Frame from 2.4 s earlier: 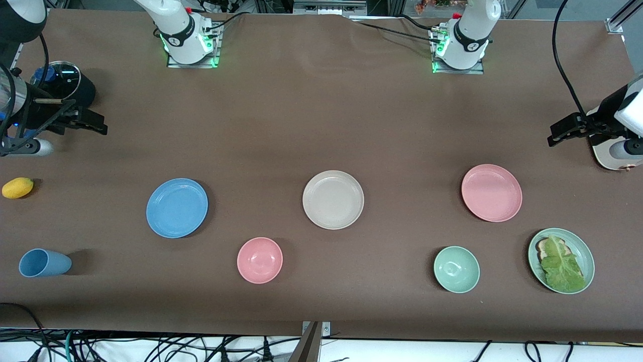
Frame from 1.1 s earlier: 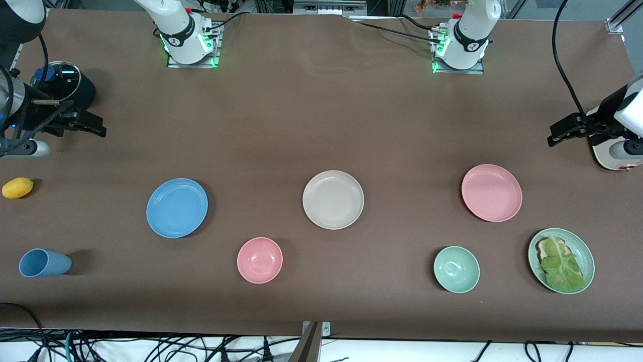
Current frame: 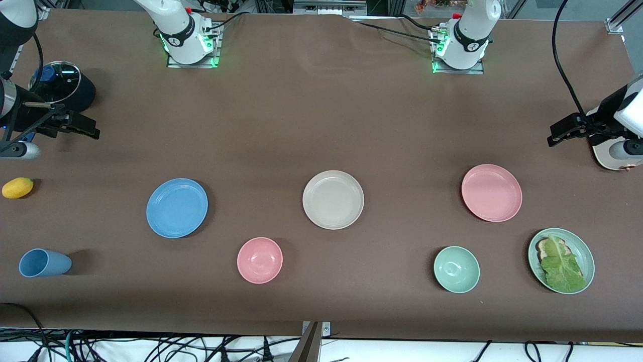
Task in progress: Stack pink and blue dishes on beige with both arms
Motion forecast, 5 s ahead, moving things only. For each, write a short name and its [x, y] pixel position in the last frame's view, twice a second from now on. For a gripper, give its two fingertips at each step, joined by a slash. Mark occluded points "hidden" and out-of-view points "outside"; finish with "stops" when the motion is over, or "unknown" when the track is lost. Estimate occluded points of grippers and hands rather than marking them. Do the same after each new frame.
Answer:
pink plate: [491, 193] [491, 193] [491, 193] [491, 193] [491, 193] [491, 193] [491, 193] [491, 193] [491, 194] [482, 198] [431, 196]
robot's left gripper: [551, 142]/[591, 141] [551, 142]/[591, 141] [550, 143]/[590, 142] [560, 152]/[599, 149] [564, 170]/[598, 165] [527, 191]/[555, 187] [517, 200]/[544, 196] [507, 195]/[531, 192] [513, 194]/[519, 194] [517, 195]/[519, 195] [463, 190]/[464, 190]

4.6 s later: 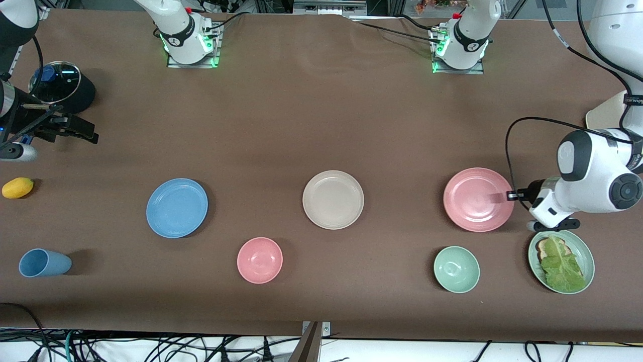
pink plate: [478, 199] [414, 195] [366, 196] [342, 197] [336, 198] stops
robot's left gripper: [508, 195]/[509, 195] [445, 187]/[447, 186] [385, 183]/[386, 183] [368, 187]/[371, 187] [364, 195]/[384, 190] [403, 205]/[429, 198] [472, 204]/[499, 199] [512, 194]/[542, 191] [523, 173]/[559, 173] [543, 136]/[583, 136] [556, 129]/[598, 129]
robot's right gripper: [56, 138]/[95, 140] [59, 139]/[97, 140] [59, 139]/[98, 140] [57, 139]/[96, 140] [56, 139]/[95, 140] [63, 143]/[101, 144] [104, 180]/[136, 181] [120, 200]/[148, 202] [127, 206]/[153, 208] [137, 204]/[155, 205] [147, 203]/[150, 204]

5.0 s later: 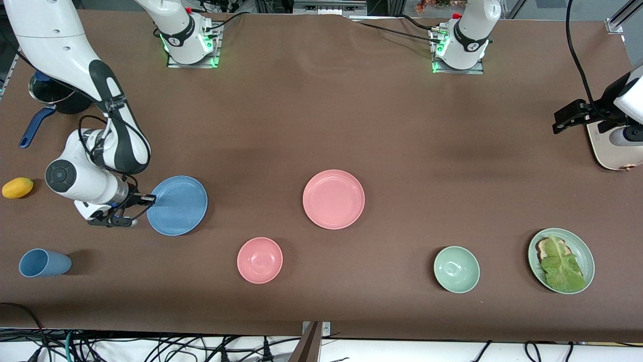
blue plate: [177, 205] [178, 206] [213, 194] [295, 184] [326, 186] [331, 189] [334, 193] [334, 196] stops
robot's right gripper: [148, 203]/[149, 204] [140, 206]/[141, 206] [175, 195]/[176, 195] [265, 178]/[266, 178] [295, 178]/[296, 178] [303, 181]/[304, 181] [303, 184]/[304, 184] [303, 189]/[304, 189] [302, 190]/[303, 190] [301, 189]/[304, 190] [267, 196]/[290, 201]

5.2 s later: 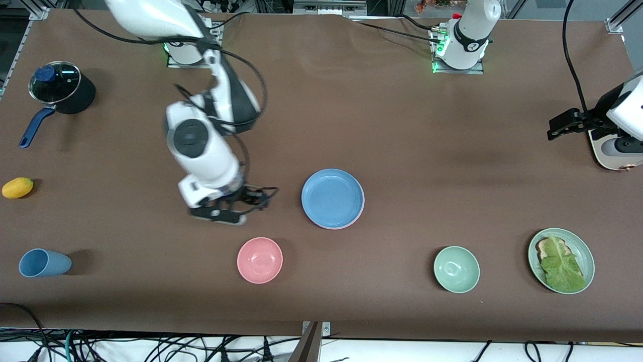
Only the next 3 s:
robot's right gripper: [231, 202]/[261, 207] [162, 185]/[196, 190] [96, 156]/[134, 159] [65, 125]/[103, 127] [63, 124]/[102, 125] stops

